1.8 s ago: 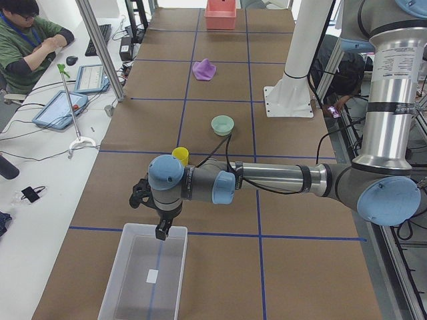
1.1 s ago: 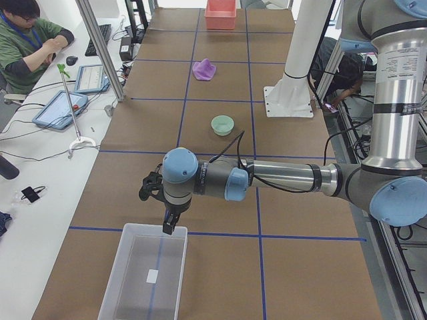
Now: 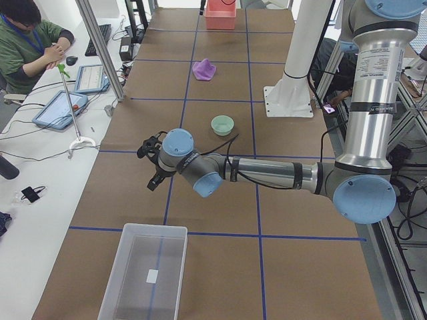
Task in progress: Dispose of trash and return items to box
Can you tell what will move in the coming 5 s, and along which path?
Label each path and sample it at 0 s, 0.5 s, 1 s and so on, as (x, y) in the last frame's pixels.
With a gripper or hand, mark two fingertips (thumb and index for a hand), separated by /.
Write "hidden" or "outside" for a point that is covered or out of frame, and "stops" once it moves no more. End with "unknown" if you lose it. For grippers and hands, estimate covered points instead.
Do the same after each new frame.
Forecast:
yellow cup: hidden (180, 157) (180, 157) (180, 157) (179, 157) (178, 157) (170, 161) (159, 167) (151, 198) (145, 239) (145, 255)
robot's left gripper: (152, 188)/(167, 172) (166, 173)/(174, 158) (170, 163)/(176, 148) (174, 162)/(180, 150) (175, 164)/(181, 151) (175, 164)/(177, 158) (172, 161)/(173, 160) (155, 168)/(155, 168) (135, 204)/(136, 203) (133, 246)/(133, 245) (138, 257)/(139, 257)
robot's right gripper: (199, 14)/(200, 8) (200, 21)/(201, 14) (200, 21)/(201, 15) (200, 21)/(201, 15) stops

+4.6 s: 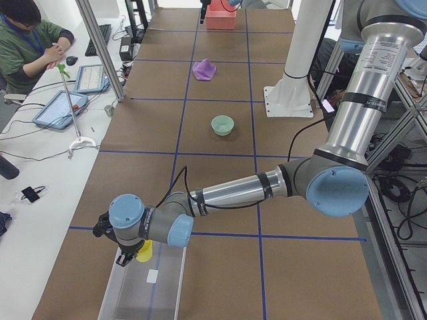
yellow cup: (143, 250) (145, 256) (148, 263) (151, 269) (157, 271) (164, 273) (164, 275) (160, 276) (158, 278) stops
robot's left gripper: (134, 252)/(134, 252) (140, 256)/(141, 255) (143, 255)/(144, 253) (136, 255)/(146, 241) (128, 240)/(143, 219) (129, 224)/(142, 202) (155, 172)/(161, 152) (190, 140)/(193, 124) (209, 136)/(212, 122) (217, 134)/(219, 126) (217, 130)/(217, 130)

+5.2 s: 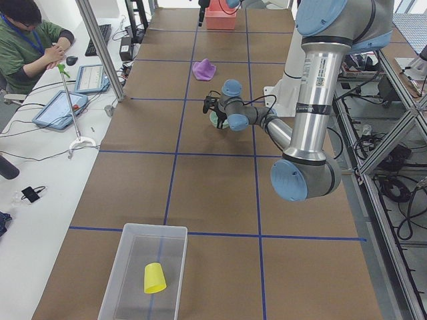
yellow cup: (155, 279) (155, 279) (155, 279) (155, 279) (155, 279) (156, 279) (161, 282) (164, 281) (165, 281) (163, 282) (161, 282)
pale green bowl: (220, 119) (189, 150) (158, 181) (145, 208) (139, 233) (135, 253) (138, 258) stops
hand on the left: (58, 46)/(63, 55) (58, 45)/(63, 53) (57, 44)/(63, 51) (56, 43)/(62, 49) (55, 41)/(61, 47) (54, 41)/(61, 46) (55, 42)/(61, 48) (56, 44)/(63, 51) (58, 46)/(65, 54) (55, 46)/(61, 53) (53, 46)/(58, 52)
hand on the right: (53, 57)/(48, 69) (52, 56)/(47, 68) (50, 54)/(45, 68) (48, 51)/(42, 64) (46, 47)/(39, 60) (44, 44)/(37, 56) (46, 45)/(41, 57) (50, 49)/(45, 61) (53, 53)/(50, 65) stops
robot's left gripper: (217, 128)/(217, 127) (196, 135)/(196, 134) (151, 184)/(151, 184) (125, 234)/(125, 234) (122, 264)/(122, 263) (124, 260)/(125, 259) (128, 260)/(133, 253) (126, 234)/(140, 213) (132, 193)/(142, 172) (144, 199)/(154, 178) (181, 217)/(186, 194)
robot's right gripper: (199, 27)/(199, 20) (199, 27)/(199, 20) (199, 27)/(199, 20) (198, 28)/(198, 20) (197, 28)/(197, 21) (197, 29)/(197, 21) (197, 29)/(197, 21) (196, 30)/(196, 22) (195, 43)/(198, 37) (198, 53)/(201, 45) (201, 52)/(203, 45)

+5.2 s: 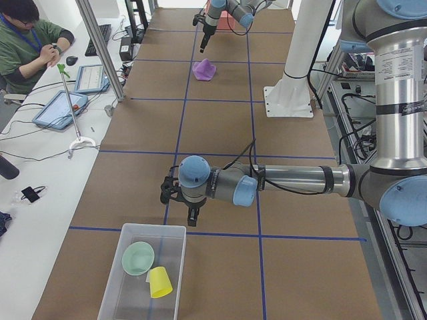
crumpled purple cloth: (204, 70) (204, 70) (204, 70) (203, 68) (199, 62) (201, 44) (207, 25) (217, 11) (221, 8) (222, 10) (224, 12)
robot's right gripper: (202, 54)/(205, 46) (207, 62)/(209, 55) (209, 65)/(211, 60) (207, 61)/(207, 60) (202, 52)/(202, 52) (201, 33)/(202, 32) (206, 7)/(206, 7) outside outside outside outside

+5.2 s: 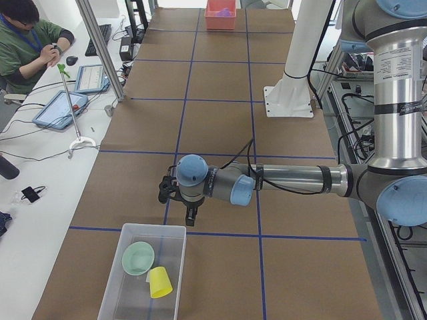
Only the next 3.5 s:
robot's left gripper: (191, 220)/(196, 198) (191, 220)/(195, 197) (191, 220)/(195, 197) (185, 220)/(191, 197) (169, 220)/(178, 198) (163, 219)/(173, 198) (170, 229)/(177, 207) (172, 232)/(178, 209)
robot's right gripper: outside outside (206, 7)/(205, 1) stops

